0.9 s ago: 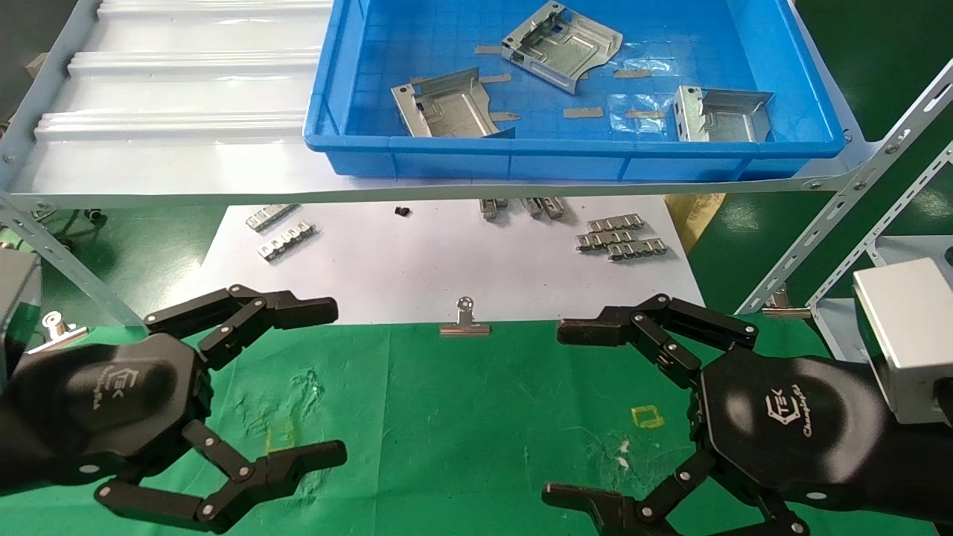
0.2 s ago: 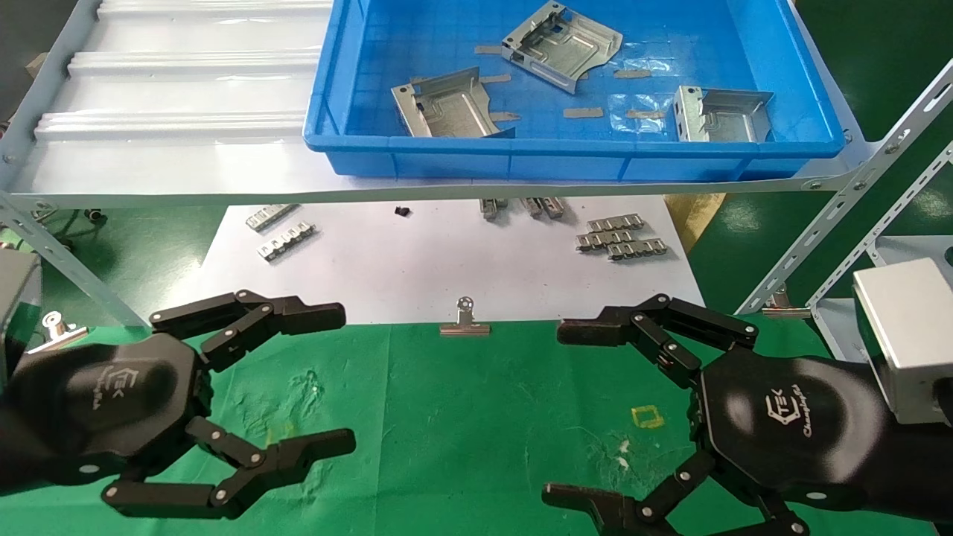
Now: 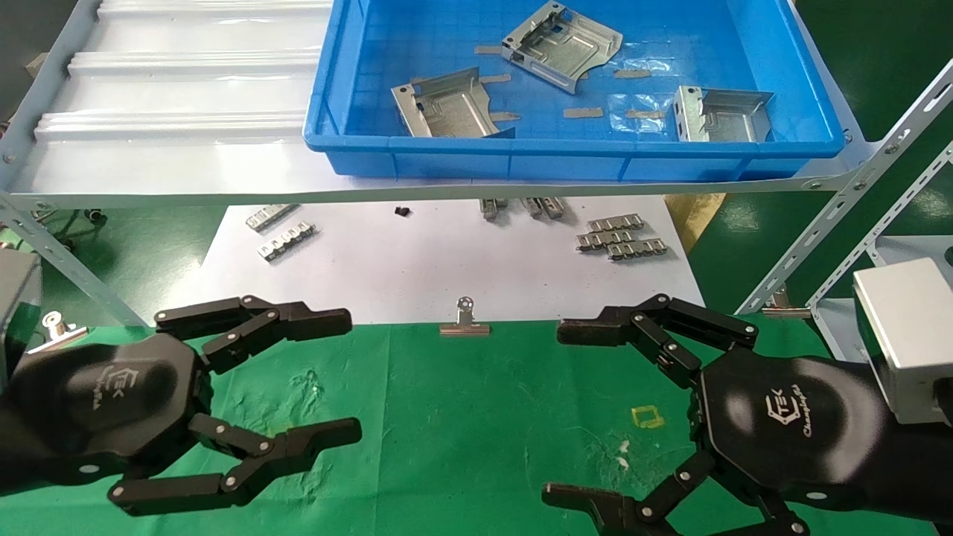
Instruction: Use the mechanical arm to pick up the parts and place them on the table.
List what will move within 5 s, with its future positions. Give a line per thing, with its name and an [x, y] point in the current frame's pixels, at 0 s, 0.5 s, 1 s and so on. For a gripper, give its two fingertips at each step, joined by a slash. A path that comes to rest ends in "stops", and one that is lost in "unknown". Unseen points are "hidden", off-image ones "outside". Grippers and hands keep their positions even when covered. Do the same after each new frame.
stamped metal bracket: [561, 46] [561, 46] [561, 46] [561, 46] [561, 45] [559, 42] [556, 39] [554, 15] [581, 80] [641, 246] [677, 366]
robot's left gripper: [346, 414]/[342, 311] [358, 385]/[355, 331] [361, 363]/[360, 350] [361, 360]/[361, 353] [361, 361]/[361, 352] [360, 377]/[358, 338] [350, 407]/[346, 316] [338, 426]/[335, 304] stops
robot's right gripper: [562, 511]/[564, 375] [555, 466]/[563, 342] [507, 151]/[547, 94] [494, 92]/[539, 50] [499, 98]/[544, 68] [505, 92]/[538, 73] [512, 91]/[524, 82] [532, 38]/[534, 35] [535, 127]/[536, 124] [619, 297]/[619, 292] [678, 447]/[678, 443]

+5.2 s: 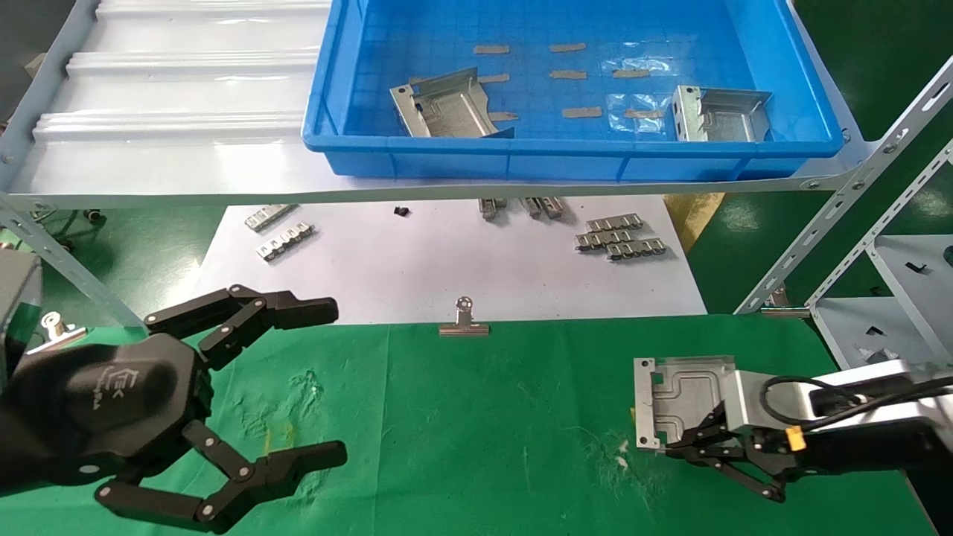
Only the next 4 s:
stamped metal bracket: [685, 402] [657, 398] [659, 405] stops
robot's right gripper: [673, 458]/[672, 454] [655, 458]/[654, 455] [650, 453]/[648, 444] [624, 448]/[619, 413] [614, 463]/[608, 399] [575, 470]/[573, 388] [552, 471]/[555, 378] [549, 483]/[554, 371] [562, 513]/[564, 376]

